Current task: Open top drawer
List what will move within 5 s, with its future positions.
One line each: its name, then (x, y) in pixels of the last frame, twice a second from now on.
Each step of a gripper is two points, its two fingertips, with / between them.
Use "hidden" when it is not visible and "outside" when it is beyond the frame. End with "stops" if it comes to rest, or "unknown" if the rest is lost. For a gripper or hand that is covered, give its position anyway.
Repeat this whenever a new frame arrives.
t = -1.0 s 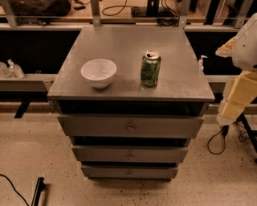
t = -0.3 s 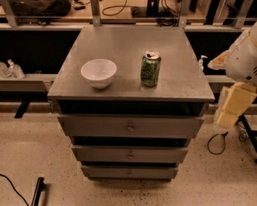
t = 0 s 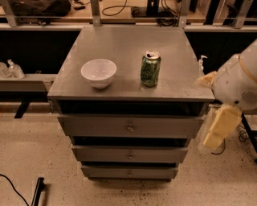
grey wooden drawer with knob: (131, 123) (131, 123) (131, 123) (131, 123) (131, 123) (131, 123) (131, 123) (130, 126) (130, 129) (130, 138) (130, 141)
white robot gripper with yellow fingers: (196, 82)/(204, 150) (167, 111)/(167, 178) (161, 110)/(161, 174) (142, 109)/(143, 165) (135, 109)/(136, 160) (134, 109)/(134, 156) (133, 109)/(132, 153) (131, 118)/(130, 147) (129, 127)/(128, 140) (127, 142)/(128, 150) (128, 144)/(129, 148)

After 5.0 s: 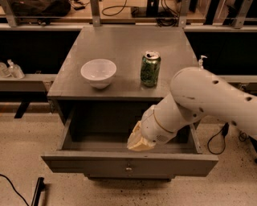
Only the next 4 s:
grey wooden drawer with knob: (130, 141) (130, 141) (130, 141) (130, 141) (130, 141) (130, 142) (130, 145) (129, 148) (129, 151)
white robot gripper with yellow fingers: (128, 144)/(129, 148) (128, 133)/(129, 139) (125, 116)/(125, 129) (123, 125)/(123, 130) (122, 137)/(123, 141) (127, 148)/(128, 152) (129, 153)/(131, 156) (131, 154)/(132, 157) (132, 154)/(133, 159)

